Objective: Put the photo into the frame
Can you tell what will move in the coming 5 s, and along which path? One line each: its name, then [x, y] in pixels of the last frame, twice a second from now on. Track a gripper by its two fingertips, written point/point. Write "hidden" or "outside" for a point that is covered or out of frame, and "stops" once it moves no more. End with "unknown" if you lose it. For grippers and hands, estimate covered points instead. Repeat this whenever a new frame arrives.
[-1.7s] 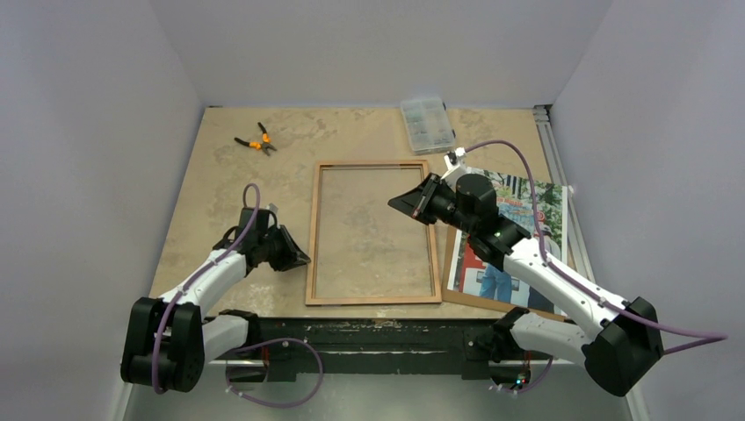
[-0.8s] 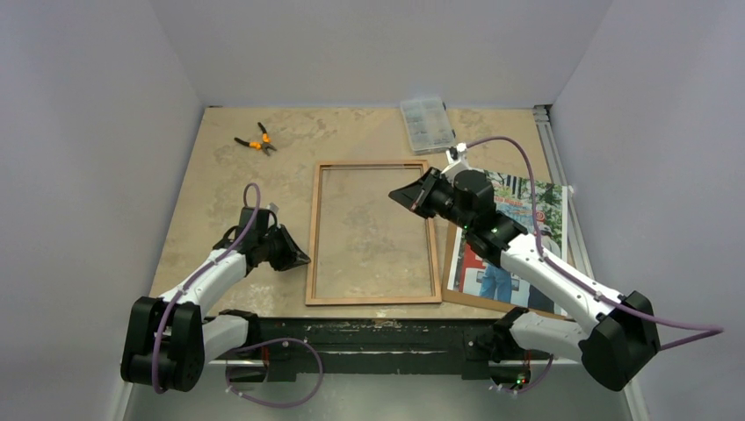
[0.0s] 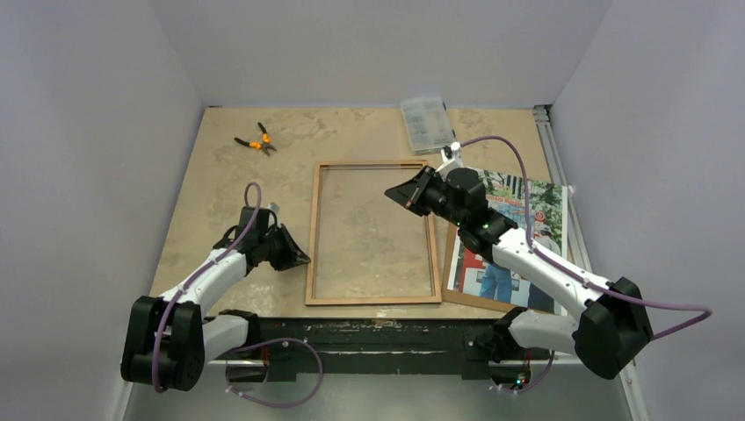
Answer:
clear plastic sheet: [360, 208] [359, 208] [358, 207] [357, 207] [359, 212] [362, 217] [365, 220] [368, 224] stops
robot's right gripper: [387, 191]/[387, 191] [383, 187]/[383, 187] [384, 190]/[384, 190] [383, 191]/[383, 191] [385, 201]/[385, 201] [389, 207]/[389, 207] [395, 212]/[395, 212] [397, 220]/[397, 220] [389, 226]/[399, 229] [388, 230]/[408, 233] [392, 232]/[418, 236]

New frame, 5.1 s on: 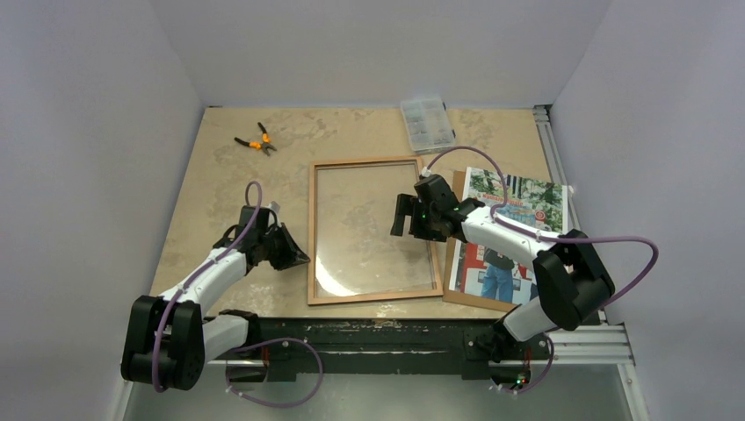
robot's right gripper: [392, 232]/[420, 236] [396, 232]/[425, 236] [400, 233]/[429, 235] [413, 225]/[442, 232] [432, 228]/[439, 231] [430, 231]/[434, 233] [427, 229]/[432, 231] [425, 228]/[434, 228] [410, 237]/[428, 239] [418, 237]/[427, 238] [426, 235]/[428, 235]

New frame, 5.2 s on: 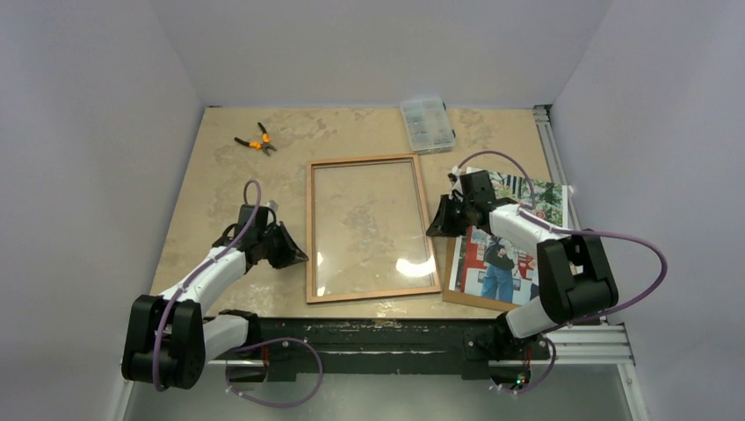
clear plastic sheet: [371, 227] [379, 227] [380, 227] [380, 225] [377, 223] [373, 222] [370, 221] [372, 216] [375, 211] stops
robot's right gripper: [427, 233]/[427, 233] [440, 233]/[440, 233] [439, 222]/[455, 232] [429, 214]/[435, 221] [424, 211]/[427, 215] [414, 210]/[417, 213] [410, 215]/[410, 215] [412, 196]/[412, 196] [410, 188]/[410, 188] [404, 186]/[404, 186] [400, 185]/[400, 185]

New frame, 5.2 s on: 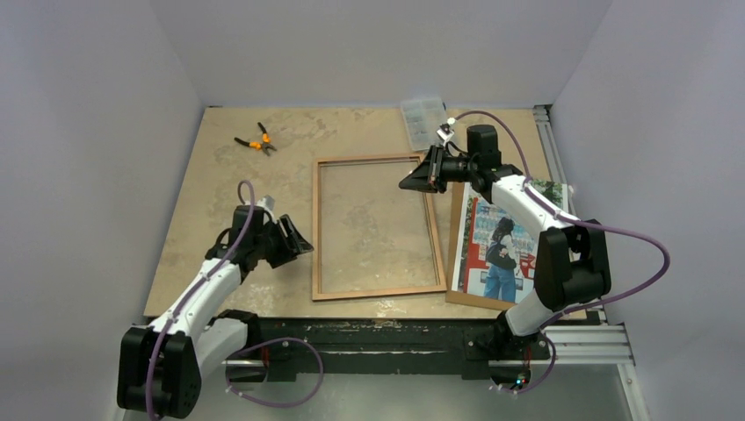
clear plastic sheet: [369, 209] [369, 210] [368, 210] [368, 210] [367, 211] [369, 215] [372, 220] stops
robot's left gripper: [297, 255]/[310, 248] [307, 256]/[314, 252] stops
robot's right gripper: [400, 185]/[400, 185] [401, 184]/[401, 184] [400, 184]/[400, 184] [398, 186]/[398, 186] [397, 190]/[397, 190] [398, 198]/[398, 198] [401, 207]/[401, 207] [401, 214]/[402, 215] [397, 212]/[411, 221] [399, 215]/[419, 226] [405, 214]/[429, 223]

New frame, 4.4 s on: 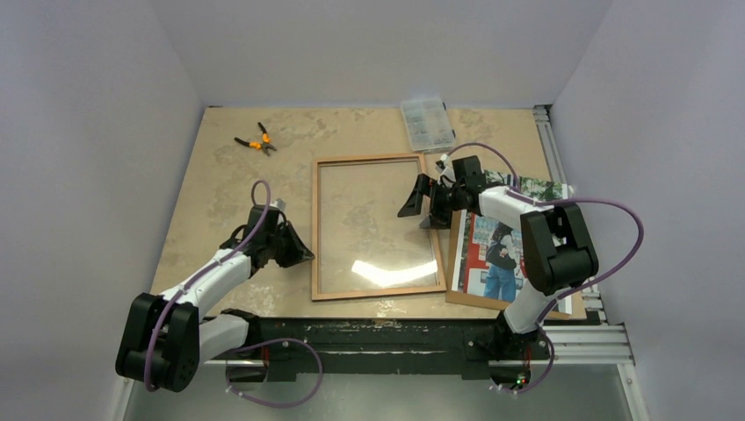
wooden picture frame: [374, 226] [374, 226] [374, 226] [365, 223] [355, 221] stops
clear plastic sheet: [374, 226] [374, 226] [374, 226] [365, 223] [355, 221] stops
photo of two people: [514, 238] [514, 238] [514, 238] [514, 238] [514, 238] [514, 238] [514, 238] [513, 238] [500, 237] stops
brown backing board: [509, 243] [509, 243] [509, 243] [509, 243] [509, 243] [509, 243] [509, 243] [507, 243] [496, 242] stops
robot's left gripper: [311, 256]/[311, 256] [311, 256]/[311, 256] [311, 256]/[312, 256] [301, 259]/[321, 249] [292, 245]/[315, 234] [305, 242]/[329, 233] [391, 234]/[420, 235] [418, 238]/[447, 240] [412, 238]/[440, 239] [427, 242]/[452, 243] [439, 259]/[466, 259]
robot's right gripper: [399, 215]/[418, 225] [403, 215]/[427, 225] [413, 208]/[440, 215] [410, 221]/[437, 229] [389, 233]/[415, 238] [398, 226]/[425, 231] [472, 217]/[500, 234] [471, 236]/[498, 253] [422, 225]/[447, 239] [457, 207]/[480, 227] [535, 235]/[555, 264]

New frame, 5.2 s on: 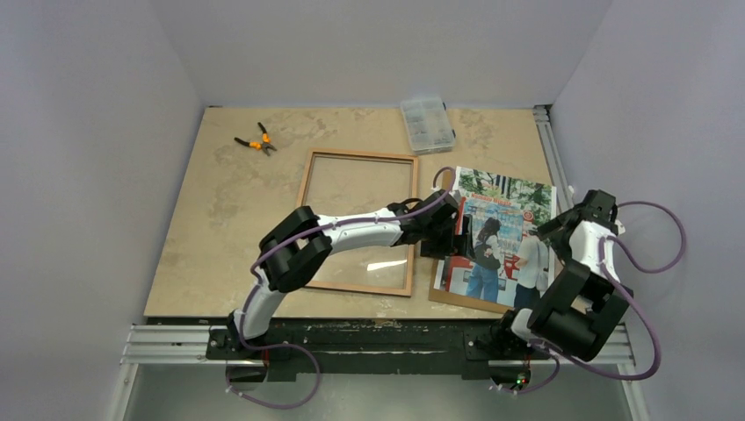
wooden picture frame: [355, 221] [355, 221] [355, 221] [355, 221] [348, 218] [342, 216] stops
clear plastic sheet: [355, 221] [355, 221] [355, 221] [355, 221] [348, 218] [342, 216] stops
photo of two people: [498, 238] [498, 238] [494, 230] [483, 228] [468, 228] [448, 237] [443, 234] stops
brown backing board: [494, 243] [494, 243] [492, 243] [483, 245] [464, 248] [454, 249] stops
robot's left gripper: [446, 257]/[473, 257] [441, 256]/[469, 257] [442, 256]/[469, 257] [439, 257]/[466, 258] [433, 257]/[459, 258] [435, 231]/[461, 232] [374, 247]/[401, 244] [370, 249]/[397, 246] [386, 247]/[408, 243] [396, 239]/[412, 237] [398, 246]/[398, 246]
robot's right gripper: [545, 240]/[563, 269] [546, 246]/[562, 276] [533, 213]/[546, 240] [524, 212]/[535, 236] [508, 221]/[516, 245] [503, 221]/[511, 245] [495, 220]/[510, 242] [488, 220]/[506, 240] [480, 222]/[496, 242] stops

